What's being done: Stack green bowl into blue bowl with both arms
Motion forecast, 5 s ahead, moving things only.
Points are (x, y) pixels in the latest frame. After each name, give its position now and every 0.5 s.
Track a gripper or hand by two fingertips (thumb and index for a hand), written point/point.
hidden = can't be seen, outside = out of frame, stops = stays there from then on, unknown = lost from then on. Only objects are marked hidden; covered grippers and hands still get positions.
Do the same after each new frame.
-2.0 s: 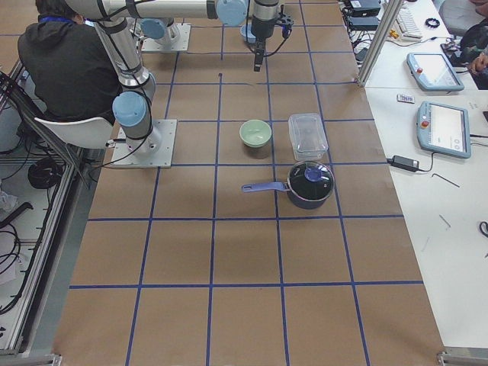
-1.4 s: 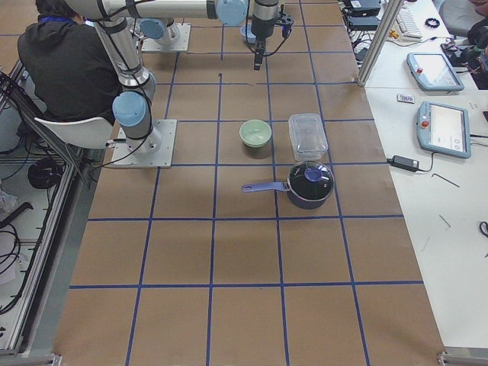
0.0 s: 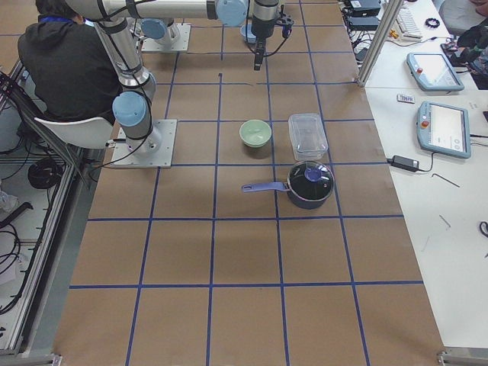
blue bowl: (252, 34) (252, 34) (252, 34) (252, 34) hidden hidden hidden hidden (262, 51) hidden hidden
robot's left gripper: outside outside outside outside/(254, 4) (252, 12)/(253, 21) (251, 23)/(251, 28) (253, 27)/(253, 28) (261, 31)/(261, 31) (259, 48)/(259, 49) (246, 64)/(246, 64) (243, 66)/(243, 68)
robot's right gripper: (258, 55)/(257, 70) (258, 55)/(257, 70) (259, 55)/(257, 70) (259, 56)/(258, 70) (261, 56)/(259, 71) (267, 62)/(266, 77) (264, 82)/(264, 98) (260, 101)/(262, 116) (253, 111)/(255, 125) (253, 117)/(255, 131) (252, 120)/(253, 132)

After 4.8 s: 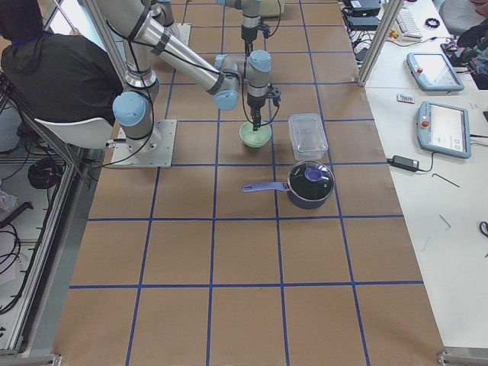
green bowl: (255, 133) (255, 137) (257, 127) (261, 108) (264, 89) (260, 79) (255, 71) (251, 69) (248, 72) stops
robot's left gripper: (243, 67)/(243, 67) (245, 61)/(247, 65) (258, 30)/(262, 38) outside/(265, 8) outside outside outside stops
robot's right gripper: (252, 118)/(254, 132) (251, 126)/(252, 133) (252, 129)/(252, 130) (261, 112)/(261, 112) (265, 80)/(265, 81) (260, 68)/(259, 69) (255, 64)/(255, 64) (253, 63)/(252, 63) (252, 62)/(252, 64) (259, 51)/(256, 60) (277, 55)/(274, 66)

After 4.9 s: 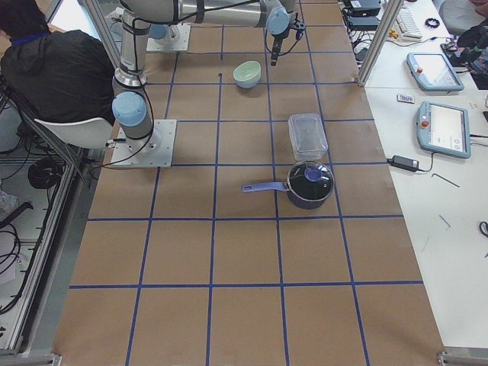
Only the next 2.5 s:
human hand: outside outside outside (2, 77)/(0, 81) (5, 92)/(1, 87) (5, 98)/(0, 94)
robot's right gripper: (275, 54)/(272, 66) (282, 60)/(279, 74) (264, 64)/(262, 79) (256, 57)/(254, 72) stops

